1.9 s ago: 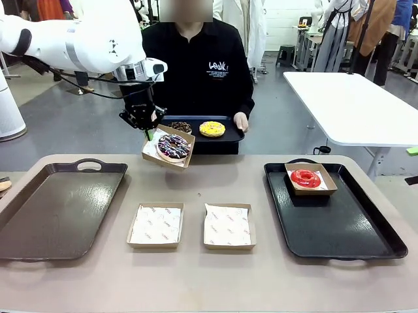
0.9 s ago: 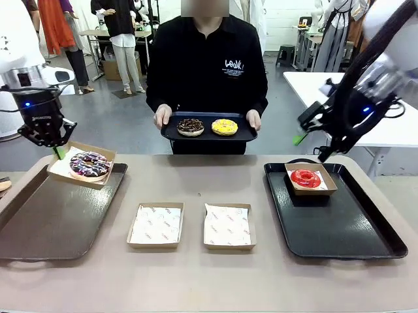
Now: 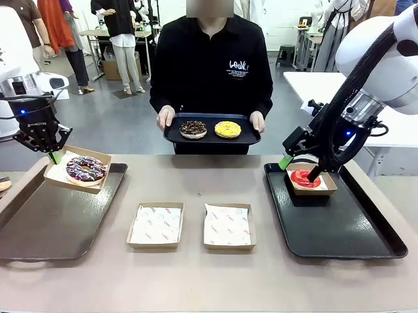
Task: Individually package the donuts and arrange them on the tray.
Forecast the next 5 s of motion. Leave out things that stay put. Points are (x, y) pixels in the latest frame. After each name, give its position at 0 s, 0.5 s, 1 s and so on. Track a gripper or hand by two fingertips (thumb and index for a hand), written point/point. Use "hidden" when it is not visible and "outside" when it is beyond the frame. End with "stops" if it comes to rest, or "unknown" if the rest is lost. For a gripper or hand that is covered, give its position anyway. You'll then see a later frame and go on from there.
white-striped chocolate donut: (86, 171) (82, 170) (75, 170) (65, 173) (61, 174) (61, 174) (67, 174) (72, 177) (76, 181) stops
paper-lined cardboard box: (78, 170) (74, 168) (68, 169) (58, 171) (54, 172) (54, 172) (61, 172) (66, 175) (71, 179) stops
robot's left gripper: (56, 163)/(56, 163) (56, 163)/(56, 163) (44, 159)/(44, 159) (33, 164)/(33, 164) (34, 165)/(33, 165) (34, 165)/(33, 165) (40, 165)/(40, 165) (47, 168)/(47, 168) (52, 172)/(52, 172) (56, 171)/(56, 171) (67, 168)/(44, 168)
robot's right gripper: (309, 181)/(282, 168) (308, 181)/(281, 168) (292, 190)/(261, 181) (268, 211)/(234, 209) (259, 211)/(226, 207) (260, 214)/(227, 210) (267, 223)/(234, 218) (265, 226)/(233, 221) (266, 231)/(234, 226) (266, 230)/(234, 226) (251, 232)/(247, 231)

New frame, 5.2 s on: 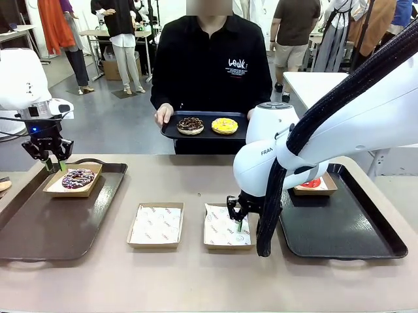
paper-lined cardboard box: (229, 226) (227, 226) (224, 223) (225, 204) (234, 160) (229, 152) stops
yellow frosted donut: (225, 126) (225, 126) (224, 127) (223, 126) (223, 125) (220, 125) (218, 124) (217, 123) (219, 131) (226, 147) (227, 147)
chocolate sprinkle donut: (190, 126) (190, 126) (189, 126) (189, 126) (188, 125) (185, 125) (184, 125) (184, 126) (185, 128) (184, 130) (179, 129)
small black serving tray: (209, 126) (209, 126) (208, 126) (208, 125) (207, 125) (204, 125) (203, 125) (203, 125) (204, 127) (203, 128) (197, 129)
hand on the left: (166, 122)/(161, 127) (166, 122)/(161, 127) (165, 122)/(160, 127) (165, 121)/(159, 126) (165, 120)/(159, 126) (181, 103)/(172, 114) (207, 124)/(216, 125) (205, 128)/(215, 130) (204, 140)/(213, 138) (201, 151)/(206, 148) (162, 123)/(154, 129)
hand on the right: (253, 124)/(257, 128) (253, 124)/(257, 128) (252, 124)/(257, 128) (252, 124)/(257, 128) (251, 123)/(256, 128) (249, 123)/(253, 127) (247, 123)/(252, 127) (247, 123)/(252, 127) (248, 124)/(252, 128) (247, 125)/(251, 129) (242, 125)/(247, 130)
robot's left gripper: (69, 168)/(42, 167) (68, 168)/(44, 168) (69, 166)/(42, 166) (64, 156)/(36, 162) (12, 142)/outside outside stops
robot's right gripper: (258, 232)/(238, 229) (248, 231)/(246, 230) (247, 230)/(247, 230) (245, 212)/(244, 212) (256, 163)/(256, 163) (250, 152)/(250, 152) (251, 148)/(251, 148) stops

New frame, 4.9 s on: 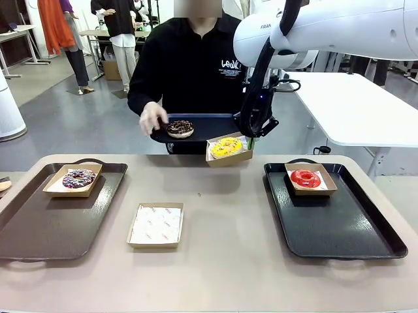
paper-lined cardboard box: (230, 150) (230, 151) (263, 138) (311, 160) (330, 185) (333, 190) (333, 190) (333, 190) (333, 190) (333, 191) (332, 196)
yellow frosted donut: (227, 147) (227, 147) (258, 138) (305, 160) (323, 185) (326, 191) (326, 191) (326, 191) (326, 191) (325, 192) (325, 197)
chocolate sprinkle donut: (180, 129) (173, 130) (170, 130) (173, 130) (183, 129) (188, 127) (190, 125) stops
small black serving tray: (199, 128) (191, 130) (188, 130) (192, 130) (202, 129) (207, 127) (209, 126) stops
hand on the left: (165, 122)/(157, 128) (150, 127)/(144, 130) (146, 128)/(140, 132) (150, 128)/(144, 131) (159, 126)/(153, 130) (164, 123)/(158, 127) stops
hand on the right: (243, 125)/(248, 130) (238, 126)/(244, 130) (236, 126)/(242, 131) (239, 127)/(244, 132) (248, 127)/(253, 131) (253, 126)/(257, 131) (255, 125)/(259, 130) stops
robot's left gripper: outside outside outside (41, 125)/(22, 146) (93, 156)/(66, 166) (117, 174)/(88, 179) (136, 193)/(105, 194) (141, 201)/(110, 200) (140, 201)/(110, 200) (140, 201)/(110, 200) (145, 200)/(113, 200)
robot's right gripper: (251, 148)/(250, 148) (251, 148)/(250, 148) (280, 138)/(279, 138) (337, 160)/(337, 160) (352, 186)/(352, 186) (355, 192)/(355, 192) (355, 192)/(355, 192) (355, 192)/(355, 192) (355, 192)/(355, 192) (355, 192)/(355, 192) (353, 197)/(353, 197)

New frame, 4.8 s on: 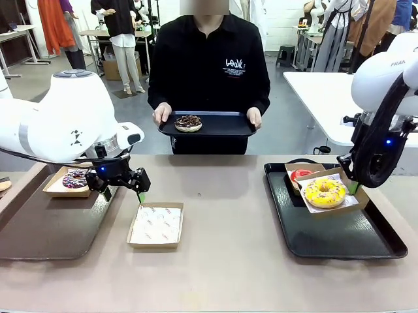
paper-lined cardboard box: (332, 192) (331, 202) (331, 212) (330, 214) (329, 214) (329, 215) (329, 214) (329, 214) (330, 216) stops
yellow frosted donut: (325, 193) (325, 203) (325, 213) (323, 215) (322, 215) (322, 216) stops
paper-lined cardboard box: (156, 225) (156, 225) (156, 225) (156, 225) (156, 225) (156, 225) (156, 225) (156, 225) (157, 225) (157, 225) (158, 216)
robot's left gripper: (142, 201)/(111, 200) (151, 201)/(118, 202) (152, 210)/(119, 210) (154, 217)/(122, 217) (154, 223)/(122, 222) (155, 221)/(123, 221) (155, 221)/(123, 221) (148, 225)/(131, 225) (149, 225)/(131, 225) (141, 226)/(139, 226) (141, 225)/(140, 225)
robot's right gripper: (354, 193)/(353, 193) (356, 209)/(355, 208) (355, 216)/(354, 216) (352, 217)/(351, 217) (350, 217)/(350, 217) (350, 219)/(350, 219) (351, 217)/(351, 217) (354, 216)/(348, 216) (366, 216)/(337, 211) stops

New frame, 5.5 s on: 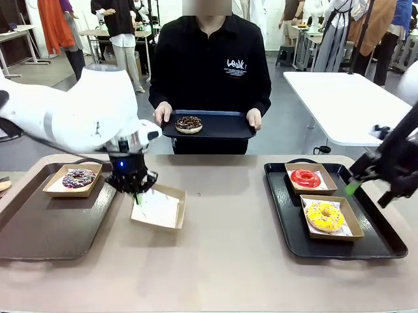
paper-lined cardboard box: (159, 205) (167, 166) (177, 151) (179, 148) (181, 146) (181, 148) (181, 148) (180, 148) (153, 143) (94, 147) (52, 173)
chocolate sprinkle donut: (188, 124) (188, 124) (187, 124) (191, 112) (192, 119) (185, 144) (182, 148) (180, 148) (157, 142) (103, 146) (61, 174)
small black serving tray: (207, 125) (206, 124) (206, 125) (206, 125) (207, 125) (208, 125) (207, 125) (203, 126) (199, 128) (196, 128) (200, 125)
hand on the left: (166, 121)/(160, 125) (165, 115)/(154, 124) (177, 128)/(183, 132) (178, 116)/(185, 117) (177, 124)/(185, 125) (169, 149)/(177, 152) (172, 138)/(181, 141) (165, 128)/(166, 132) (155, 124)/(150, 128) (150, 123)/(145, 127) (155, 122)/(151, 128)
hand on the right: (252, 125)/(257, 129) (251, 125)/(257, 129) (251, 125)/(257, 129) (251, 124)/(256, 129) (251, 124)/(257, 128) (252, 123)/(258, 128) (251, 124)/(256, 128) (248, 125)/(253, 130) (243, 127)/(249, 132) (241, 126)/(246, 131) (244, 121)/(249, 126)
robot's left gripper: (139, 204)/(139, 204) (147, 164)/(146, 164) (158, 148)/(157, 148) (160, 145)/(159, 145) (161, 144)/(161, 144) (161, 144)/(160, 144) (161, 144)/(160, 144) (161, 144)/(160, 144) (145, 135)/(144, 135) (69, 141)/(68, 141) (29, 169)/(29, 170)
robot's right gripper: (379, 207)/(349, 195) outside outside outside outside stops

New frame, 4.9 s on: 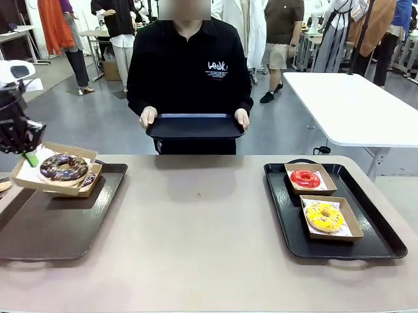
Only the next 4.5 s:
paper-lined cardboard box: (55, 169) (40, 188) (40, 190) (40, 191) (48, 209) (50, 214) (52, 218) (51, 219) stops
chocolate sprinkle donut: (64, 170) (47, 190) (47, 192) (48, 194) (56, 211) (57, 216) (59, 220) stops
small black serving tray: (195, 127) (218, 121) (250, 108) (270, 98) (295, 95) (317, 100) (340, 104) (347, 110) (353, 116) (354, 117)
hand on the left: (150, 123)/(145, 127) (176, 122)/(175, 130) (223, 113)/(223, 120) (261, 106)/(259, 111) (299, 104)/(297, 110) (326, 110)/(322, 115) (352, 116)/(347, 121) (358, 122)/(358, 127) (362, 127)/(369, 133) (363, 127)/(371, 134)
hand on the right: (241, 123)/(246, 128) (257, 113)/(261, 117) (274, 95)/(275, 97) (283, 83)/(278, 87) (289, 80)/(283, 85) (304, 85)/(299, 89) (319, 91)/(314, 93) (327, 95)/(322, 98) (334, 100)/(328, 102) (336, 102)/(330, 105)
robot's left gripper: (33, 165)/(33, 165) (18, 184)/(17, 184) (18, 184)/(17, 184) (19, 187)/(18, 187) (29, 205)/(28, 205) (33, 212)/(32, 212) (38, 213)/(29, 213) (46, 208)/(16, 208) (47, 206)/(16, 207) (24, 168)/(6, 182)

